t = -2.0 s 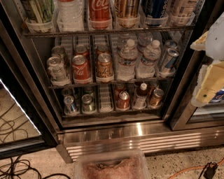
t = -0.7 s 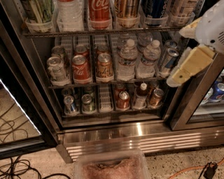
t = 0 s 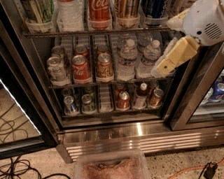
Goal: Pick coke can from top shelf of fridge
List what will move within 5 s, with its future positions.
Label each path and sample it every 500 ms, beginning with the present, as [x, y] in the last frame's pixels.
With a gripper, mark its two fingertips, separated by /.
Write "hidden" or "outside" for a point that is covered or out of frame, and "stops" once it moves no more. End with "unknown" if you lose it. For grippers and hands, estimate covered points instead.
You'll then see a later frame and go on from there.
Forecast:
robot gripper: [154, 73]/[167, 24] [146, 71]/[160, 22] [130, 63]/[149, 16] [112, 56]/[137, 10] [95, 53]/[127, 9] [84, 53]/[119, 10] [80, 53]/[117, 12] [74, 47]/[115, 9] [68, 41]/[115, 8] [65, 37]/[116, 8] [66, 37]/[117, 11]

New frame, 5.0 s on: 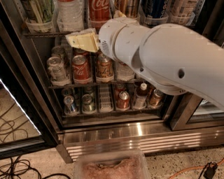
robot gripper: [66, 37]/[117, 11] [69, 35]/[118, 11] [74, 32]/[116, 11] [80, 28]/[113, 12] [86, 25]/[115, 10] [89, 23]/[118, 7] [87, 15]/[116, 0] [86, 12]/[113, 0] [85, 11]/[112, 1] [85, 11]/[110, 1] [85, 11]/[109, 2]

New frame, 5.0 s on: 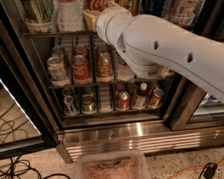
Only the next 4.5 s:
red coke can: [98, 10] [98, 9] [98, 7] [97, 2] [99, 3] [103, 8] [105, 10] [99, 2] [98, 0] [108, 27]
robot gripper: [85, 11]/[109, 2] [85, 10]/[109, 1] [85, 10]/[109, 0] [84, 6]/[108, 0] [86, 7]/[111, 0] [90, 12]/[115, 0] [92, 14]/[118, 0] [87, 7]/[110, 0] [85, 9]/[108, 0] [98, 39]/[119, 21]

